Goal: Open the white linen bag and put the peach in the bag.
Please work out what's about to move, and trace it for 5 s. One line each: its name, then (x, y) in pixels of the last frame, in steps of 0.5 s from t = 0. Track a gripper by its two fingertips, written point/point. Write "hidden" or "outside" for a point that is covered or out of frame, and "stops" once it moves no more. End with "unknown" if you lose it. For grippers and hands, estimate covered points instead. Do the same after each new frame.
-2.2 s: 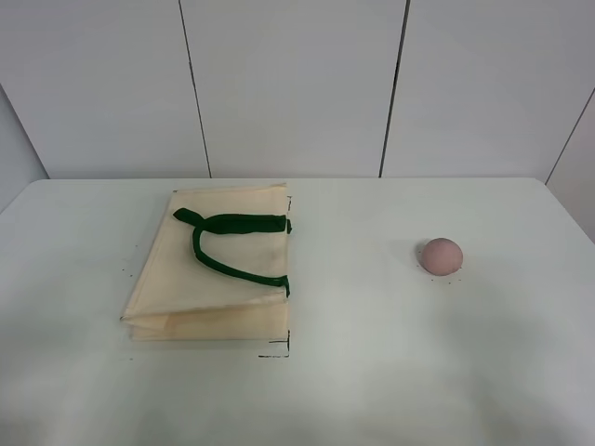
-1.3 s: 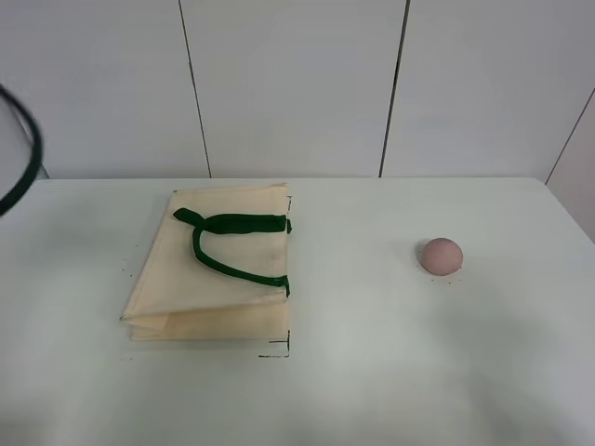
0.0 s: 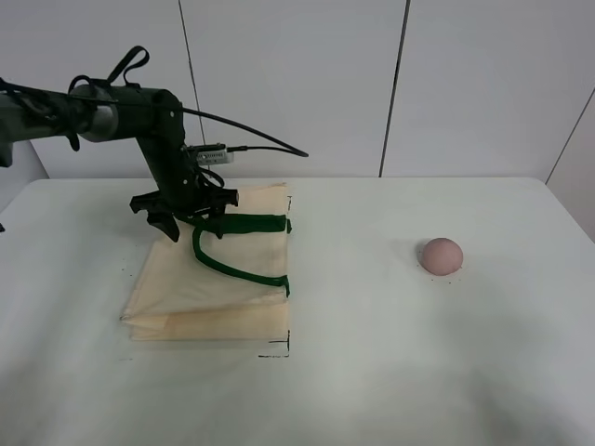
white linen bag with green handles: (215, 265) (215, 265) (214, 263) (211, 257) (213, 231) (222, 218) (228, 216) stops
pink peach: (442, 256) (442, 256) (442, 256) (442, 256) (442, 256) (442, 256) (442, 256) (442, 256) (443, 256) (439, 219) (362, 149)
left gripper: (176, 242)/(220, 239) (184, 258)/(224, 257) (192, 234)/(209, 234) (186, 158)/(192, 158) (168, 84)/(175, 84) (159, 57)/(168, 57) stops
right gripper: outside outside outside outside outside outside (466, 233)/(531, 232) (429, 254)/(481, 249) (426, 261)/(464, 256) (432, 224)/(439, 220) (354, 157)/(361, 153)

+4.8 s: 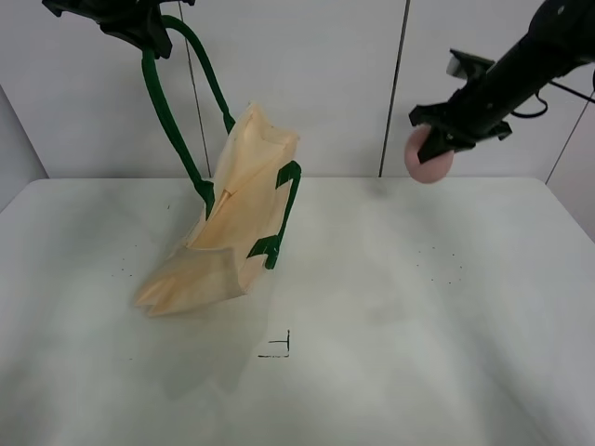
white linen bag with green handles: (228, 216) (228, 216) (228, 218) (234, 226) (234, 223) (233, 221) (233, 221) (233, 221) (233, 221) (234, 222) (240, 244)
pink peach: (429, 154) (290, 144) (252, 192) (227, 242) (220, 239) (216, 238) (216, 238) (216, 238) (216, 238) (217, 239) hidden
left gripper: (159, 59)/(167, 59) (159, 59)/(167, 59) (159, 59)/(167, 59) (160, 59)/(168, 59) (160, 60)/(168, 60) (160, 60)/(168, 60) (160, 60)/(168, 60) (160, 60)/(168, 60) (160, 60)/(168, 60) (160, 63)/(169, 63) (176, 114)/(183, 114)
right gripper: (420, 163)/(427, 159) (283, 151)/(289, 147) (244, 200)/(250, 196) (238, 206)/(289, 194) (343, 182)/(396, 175) (426, 170)/(483, 167) (453, 164)/(515, 161) (524, 246)/(574, 244) outside outside outside

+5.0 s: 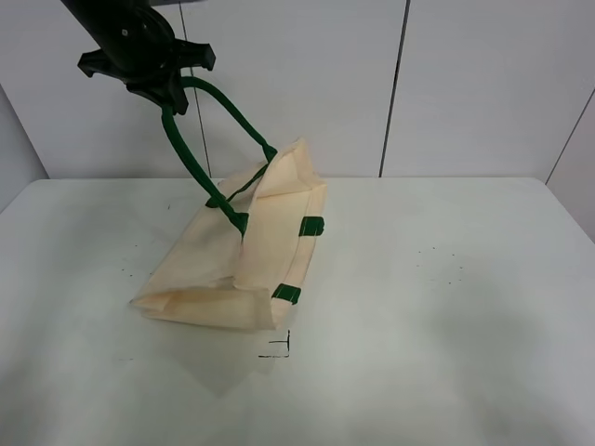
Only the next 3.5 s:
white linen bag with green handles: (240, 244) (240, 258) stops
left gripper: (176, 114)/(183, 114) (212, 180)/(220, 179) (185, 198)/(226, 197) (107, 201)/(150, 201) (71, 207)/(120, 205) outside outside outside

